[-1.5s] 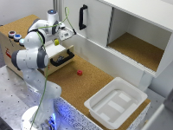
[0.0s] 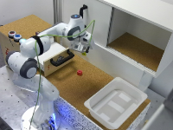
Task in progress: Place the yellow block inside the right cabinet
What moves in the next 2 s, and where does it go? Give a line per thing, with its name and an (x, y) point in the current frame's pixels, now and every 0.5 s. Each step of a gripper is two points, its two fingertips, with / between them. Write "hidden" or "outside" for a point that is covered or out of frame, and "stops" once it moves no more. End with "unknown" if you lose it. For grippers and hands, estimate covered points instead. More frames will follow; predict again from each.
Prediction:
yellow block: (84, 53) (90, 54) (101, 55) (111, 54) (118, 52)
gripper: (86, 50)/(83, 50) (90, 51)/(87, 51) (103, 55)/(100, 54) (113, 53)/(110, 52) (120, 51)/(117, 50)

